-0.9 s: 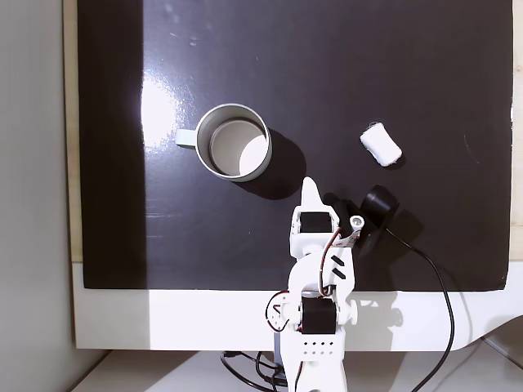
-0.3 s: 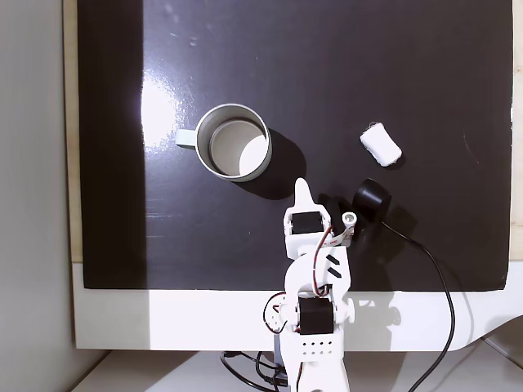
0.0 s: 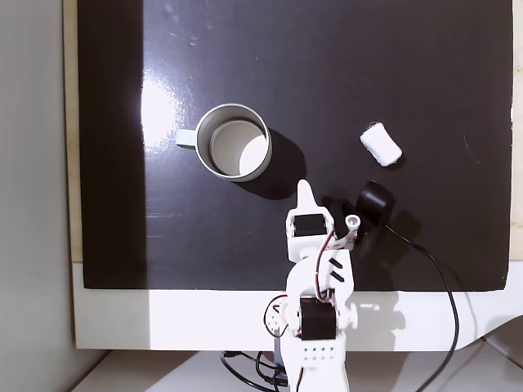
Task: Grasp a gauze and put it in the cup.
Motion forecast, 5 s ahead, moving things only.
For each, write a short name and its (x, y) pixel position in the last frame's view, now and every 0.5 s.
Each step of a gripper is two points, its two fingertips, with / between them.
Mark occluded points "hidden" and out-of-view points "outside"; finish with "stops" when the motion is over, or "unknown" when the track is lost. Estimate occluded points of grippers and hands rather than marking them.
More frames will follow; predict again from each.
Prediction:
white gauze roll: (381, 145) (381, 145) (381, 145) (381, 145) (381, 145) (380, 146) (378, 144) (380, 127) hidden hidden hidden
gripper: (308, 182)/(308, 182) (343, 165)/(348, 156) (368, 162)/(395, 140) (367, 158)/(403, 127) (373, 163)/(407, 137) (374, 156)/(401, 136) (373, 158)/(378, 154) (376, 134)/(382, 129) (298, 124)/(302, 117) (228, 151)/(228, 143) (232, 156)/(234, 113)

